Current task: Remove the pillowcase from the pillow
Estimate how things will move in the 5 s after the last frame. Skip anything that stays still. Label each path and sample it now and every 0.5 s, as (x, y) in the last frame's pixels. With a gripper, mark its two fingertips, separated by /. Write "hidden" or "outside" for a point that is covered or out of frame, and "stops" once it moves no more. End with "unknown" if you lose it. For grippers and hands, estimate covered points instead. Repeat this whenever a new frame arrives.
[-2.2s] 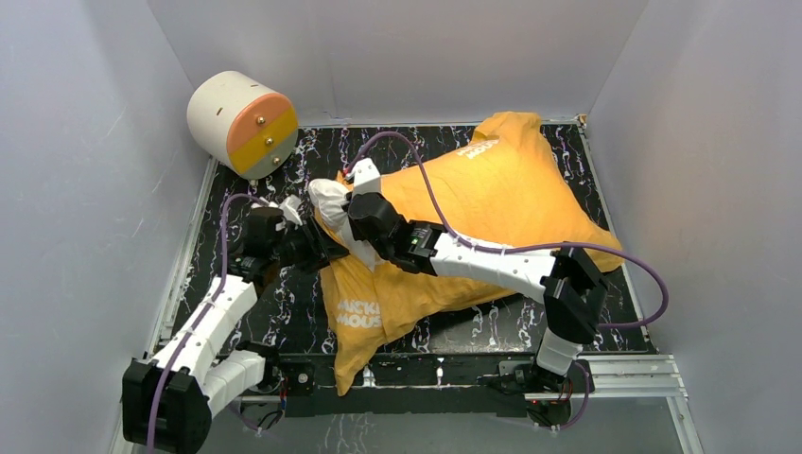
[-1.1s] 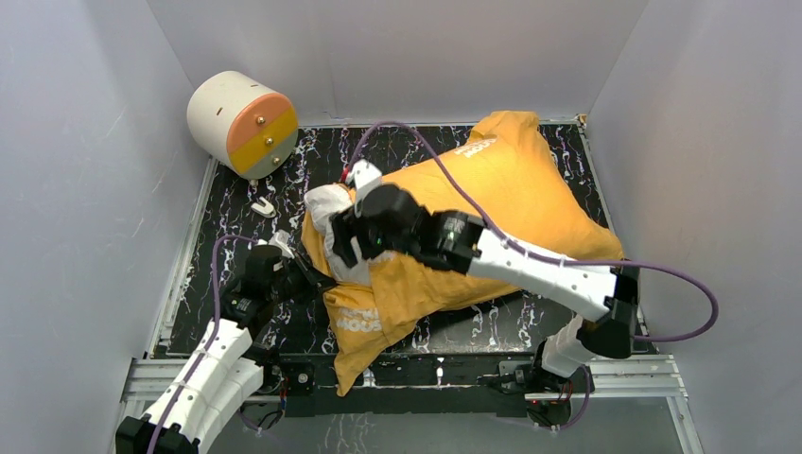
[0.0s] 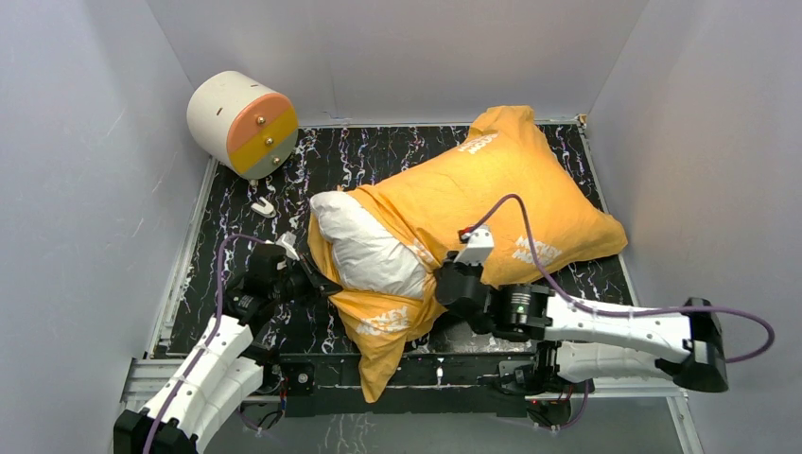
orange pillowcase: (472, 222) (472, 220) (471, 217) (470, 217) (468, 217) (466, 217) (461, 218) stops
robot's left gripper: (339, 287)/(339, 287) (338, 287)/(340, 286) (335, 305)/(351, 290) (343, 296)/(344, 295) (342, 295)/(343, 295) (341, 292)/(342, 292) (341, 291)/(342, 290) (339, 282)/(340, 281) (342, 277)/(343, 276) (327, 276)/(347, 264) (336, 252)/(338, 251)
robot's right gripper: (437, 270)/(437, 270) (446, 266)/(446, 266) (426, 259)/(427, 259) (415, 265)/(423, 264) (384, 287)/(402, 278) (345, 282)/(378, 264) (336, 239)/(370, 227) (356, 223)/(356, 223) (358, 215)/(358, 215) stops

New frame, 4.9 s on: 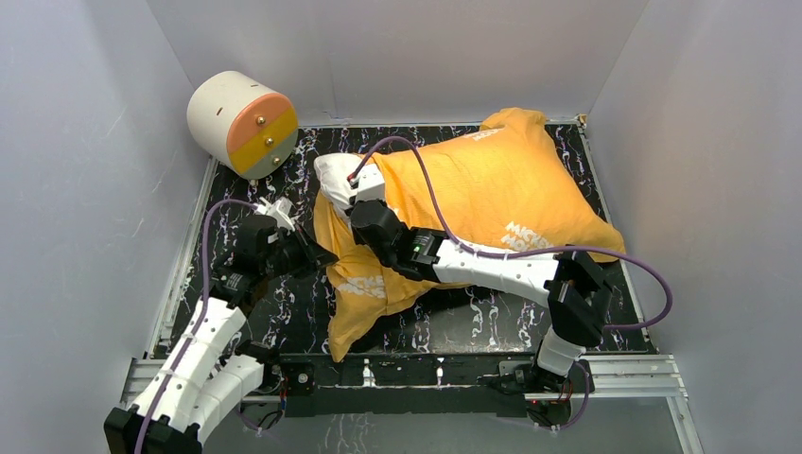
white pillow: (466, 206) (461, 204) (459, 204) (456, 204) stops
robot's left gripper: (337, 258)/(338, 257) (327, 267)/(327, 266) (317, 277)/(318, 276) (304, 259)/(325, 243) (335, 253)/(341, 249) (352, 276)/(356, 272) (348, 272)/(348, 271) (342, 275)/(343, 274) (340, 266)/(341, 265) (321, 226)/(342, 215) (324, 208)/(326, 206)
robot's right gripper: (355, 213)/(355, 213) (347, 195)/(347, 195) (324, 188)/(324, 188) (350, 197)/(350, 197) (349, 220)/(349, 220) (348, 239)/(358, 232) (326, 249)/(354, 224) (352, 232)/(353, 232) (350, 206)/(351, 206) (371, 207)/(372, 207) (368, 221)/(368, 221)

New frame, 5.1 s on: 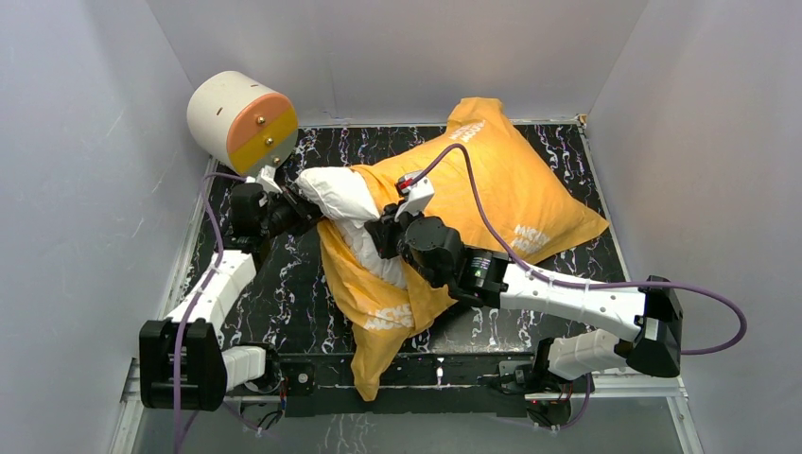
robot's left gripper: (328, 211)/(329, 210) (335, 247)/(337, 244) (315, 262)/(327, 247) (312, 253)/(330, 241) (330, 257)/(344, 250) (337, 254)/(339, 253) (340, 252)/(341, 251) (333, 233)/(335, 232) (333, 237)/(335, 236) (336, 239)/(337, 238) (337, 246)/(338, 245)
robot's right gripper: (367, 222)/(368, 222) (343, 228)/(344, 228) (340, 227)/(341, 227) (334, 266)/(345, 257) (332, 303)/(349, 283) (336, 321)/(346, 304) (339, 340)/(341, 332) (357, 368)/(364, 352) (336, 307)/(350, 291) (334, 311)/(351, 292) (338, 328)/(339, 327)

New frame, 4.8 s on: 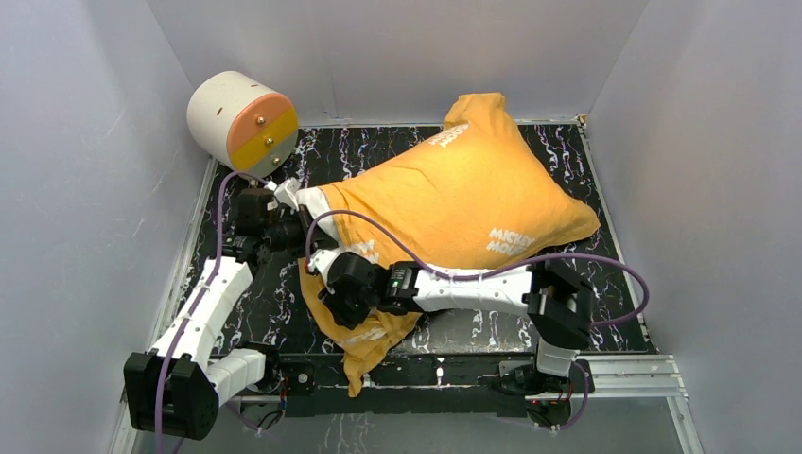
robot's left gripper: (337, 243)/(338, 243) (336, 234)/(338, 233) (319, 251)/(342, 239) (338, 283)/(354, 274) (360, 260)/(361, 259) (361, 237)/(362, 236) (310, 276)/(339, 264) (348, 295)/(358, 286) (354, 277)/(355, 277) (348, 272)/(349, 272) (328, 271)/(329, 270)
robot's right gripper: (336, 324)/(341, 316) (348, 344)/(349, 342) (355, 335)/(355, 335) (354, 333)/(354, 333) (349, 341)/(350, 339) (364, 348)/(365, 347) (363, 336)/(368, 332) (350, 356)/(364, 339) (391, 329)/(417, 318) (406, 302)/(408, 302) (439, 261)/(439, 261)

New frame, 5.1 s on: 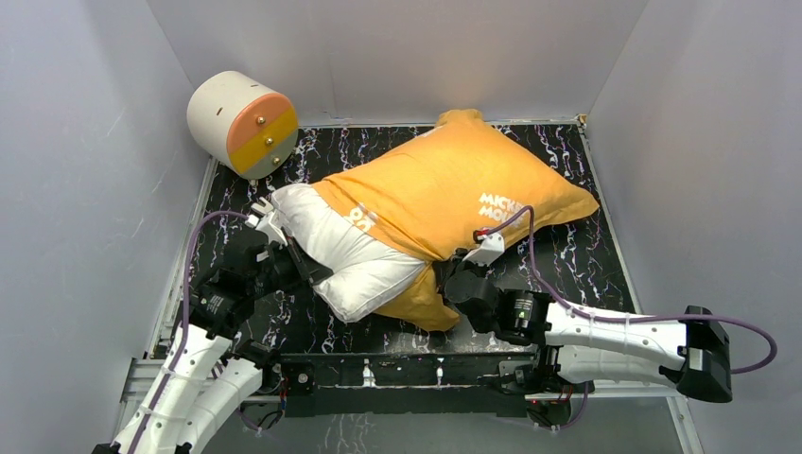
white pillow: (430, 212) (425, 220) (425, 222) (428, 225) (430, 227) (431, 228) (428, 226) (419, 224) (417, 220) stops
robot's left gripper: (328, 271)/(329, 270) (305, 284)/(335, 270) (260, 260)/(296, 237) (247, 238)/(271, 209) (301, 222)/(314, 202) (327, 230)/(328, 228) (308, 214)/(309, 213) (288, 197)/(295, 191) (262, 215)/(292, 194) (279, 277)/(306, 253) (328, 273)/(329, 272)
robot's right gripper: (438, 261)/(439, 261) (406, 257)/(434, 247) (344, 214)/(378, 197) (384, 200)/(385, 200) (346, 185)/(374, 169) (353, 199)/(359, 196) (396, 154)/(396, 154) (414, 157)/(437, 155) (410, 296)/(431, 291) (394, 284)/(413, 286) (404, 277)/(404, 277)

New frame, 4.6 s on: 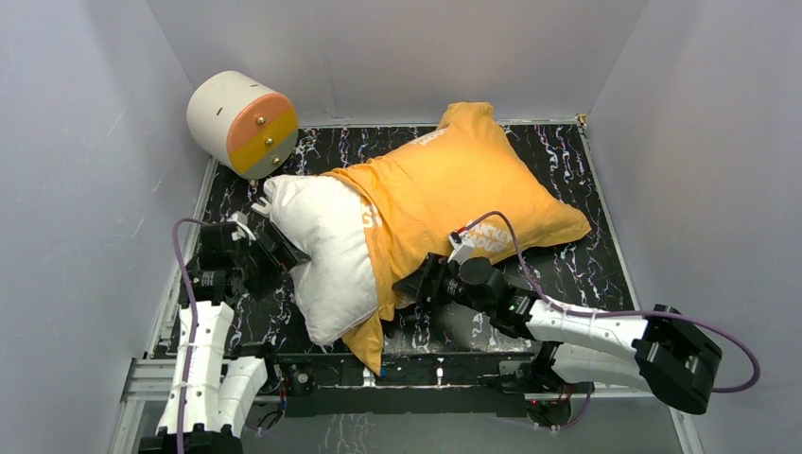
orange pillowcase: (451, 208) (452, 205) (455, 200) (456, 197) (457, 195) (462, 191) (453, 194) (454, 191) (450, 198) (435, 213) (449, 222)
white pillow: (417, 218) (419, 213) (419, 208) (419, 205) (419, 202) (421, 197) (416, 198) (415, 200) (408, 208) (393, 220) (403, 231)
robot's left gripper: (283, 280)/(309, 256) (328, 272)/(329, 271) (321, 265)/(323, 263) (321, 261)/(322, 259) (324, 251)/(326, 249) (314, 232)/(315, 230) (310, 235)/(311, 233) (308, 241)/(309, 240) (306, 247)/(307, 245) (291, 255)/(296, 251) (252, 236)/(281, 212)
robot's right gripper: (394, 283)/(412, 286) (405, 277)/(405, 277) (428, 275)/(447, 278) (392, 292)/(410, 285) (415, 265)/(415, 265) (440, 263)/(464, 261) (429, 255)/(455, 255) (451, 241)/(451, 241) (483, 236)/(483, 236) (453, 166)/(478, 167) (397, 196)/(418, 193)

